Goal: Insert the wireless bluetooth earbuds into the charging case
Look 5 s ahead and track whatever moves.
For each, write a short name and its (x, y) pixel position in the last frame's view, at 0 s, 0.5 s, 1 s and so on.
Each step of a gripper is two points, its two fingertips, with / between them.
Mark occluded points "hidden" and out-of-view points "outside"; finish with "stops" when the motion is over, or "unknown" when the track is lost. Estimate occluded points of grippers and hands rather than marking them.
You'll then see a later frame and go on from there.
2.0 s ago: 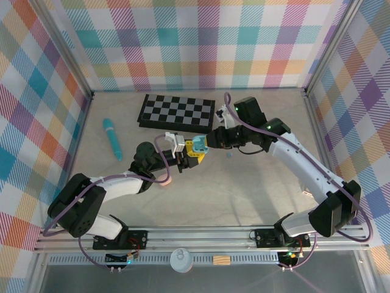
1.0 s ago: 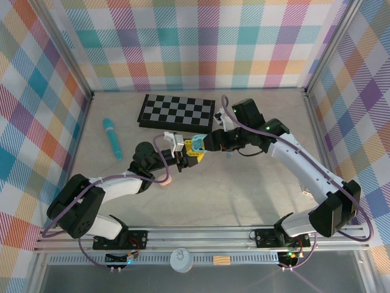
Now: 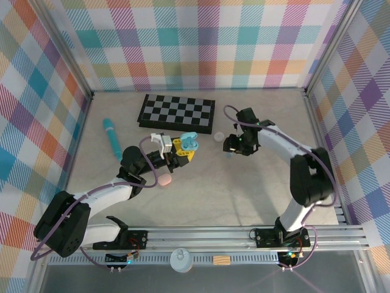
robot's right gripper: (226, 150)/(235, 152) (223, 148)/(232, 150) (223, 156)/(232, 158) (225, 153)/(233, 155) (224, 150)/(231, 152) (224, 153)/(230, 154) (223, 154)/(230, 155) (221, 150)/(227, 151) (221, 153)/(226, 154) (222, 155)/(226, 156) (223, 158)/(226, 158)

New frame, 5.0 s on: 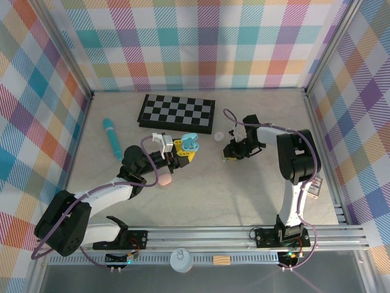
blue charging case: (190, 142) (190, 142) (193, 139) (194, 138) (195, 139) (195, 138) (194, 138) (194, 138) (193, 137) (191, 132) (190, 130)
blue earbud: (224, 160) (227, 159) (218, 147) hidden hidden hidden hidden (191, 142) hidden hidden hidden
robot's left gripper: (191, 144)/(194, 151) (191, 144)/(194, 150) (193, 141)/(197, 147) (197, 140)/(201, 146) (197, 139)/(201, 146) (196, 138)/(200, 145) (196, 138)/(200, 144) (194, 137)/(199, 144) (193, 135)/(197, 142) (192, 130)/(197, 136) (192, 129)/(196, 135)
robot's right gripper: (223, 158)/(226, 158) (226, 156)/(228, 156) (223, 143)/(226, 143) (201, 137)/(204, 136) (193, 139)/(196, 138) (191, 140)/(195, 139) (194, 135)/(203, 131) (191, 126)/(202, 123) (201, 130)/(210, 133) (192, 131)/(195, 138) (191, 130)/(192, 134)

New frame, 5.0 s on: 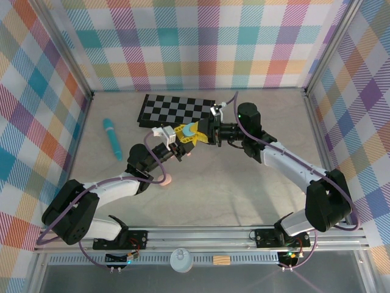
blue charging case: (190, 130) (190, 131) (210, 129) (226, 136) (232, 143) stops
pink charging case: (165, 179) (165, 179) (165, 179) (165, 179) (165, 179) (165, 179) (165, 179) (165, 181) (166, 183) hidden (174, 179)
robot's left gripper: (192, 129)/(196, 135) (190, 128)/(197, 136) (187, 132)/(198, 150) (185, 147)/(198, 165) (183, 147)/(196, 165) (154, 153)/(174, 158) (153, 170)/(173, 172) (163, 175)/(179, 178) (161, 178)/(177, 181) (164, 184)/(176, 186) (168, 184)/(175, 186)
robot's right gripper: (191, 130)/(192, 134) (192, 130)/(193, 133) (209, 128)/(211, 131) (230, 136)/(232, 139) (231, 140)/(236, 146) (235, 127)/(247, 134) (224, 134)/(237, 138) stops

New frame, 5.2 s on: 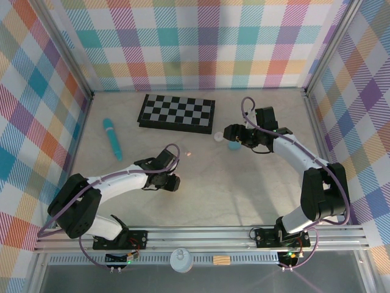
pink charging case: (174, 179) (186, 169) (192, 161) (196, 154) (199, 145) (201, 136) (201, 136) (201, 136) stops
robot's left gripper: (168, 183)/(175, 185) (181, 172)/(186, 175) (193, 164)/(197, 169) (192, 163)/(198, 169) (191, 140)/(205, 156) (196, 132)/(207, 146) (201, 132)/(208, 143) (202, 133)/(208, 143) (203, 133)/(209, 143) stops
robot's right gripper: (224, 135)/(236, 139) (215, 145)/(222, 152) (199, 157)/(204, 163) (199, 159)/(201, 161) (205, 139)/(206, 142) (207, 131)/(207, 133) (208, 132)/(207, 134) (208, 133)/(207, 135) stops

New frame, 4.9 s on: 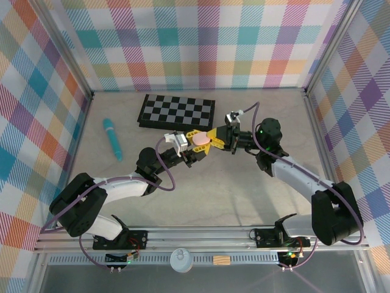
pink charging case: (202, 139) (201, 139) (205, 172) (202, 171) (202, 171) (202, 171) (201, 171) (201, 170) (205, 162) (207, 156) (210, 153)
robot's left gripper: (205, 135)/(210, 144) (205, 134)/(210, 145) (206, 136)/(210, 144) (198, 134)/(207, 148) (176, 147)/(193, 158) (161, 154)/(180, 163) (160, 157)/(179, 167) (164, 161)/(182, 172) (177, 162)/(192, 176) (193, 151)/(207, 159) (202, 152)/(214, 164)
robot's right gripper: (208, 135)/(208, 138) (208, 136)/(208, 138) (208, 137)/(208, 138) (215, 136)/(220, 141) (214, 157)/(224, 163) (199, 165)/(212, 168) (198, 166)/(208, 169) (198, 168)/(205, 171) (200, 159)/(207, 163) (208, 151)/(214, 155) (210, 146)/(215, 151)

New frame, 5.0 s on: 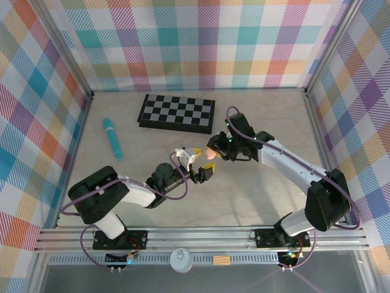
pink charging case: (210, 153) (211, 152) (212, 153) (213, 154) (214, 153) (208, 147) (211, 146) stops
robot's left gripper: (202, 152)/(214, 163) (207, 153)/(216, 165) (205, 147)/(216, 160) (211, 150)/(217, 158) (211, 151)/(216, 157) (205, 145)/(210, 151) (211, 148)/(215, 155) (213, 144)/(217, 151) (212, 145)/(216, 153) (211, 146)/(215, 153) (209, 142)/(216, 156)
robot's right gripper: (209, 147)/(215, 152) (209, 146)/(214, 151) (212, 148)/(217, 154) (213, 149)/(218, 154) (213, 143)/(222, 152) (223, 143)/(229, 150) (216, 143)/(217, 149) stops

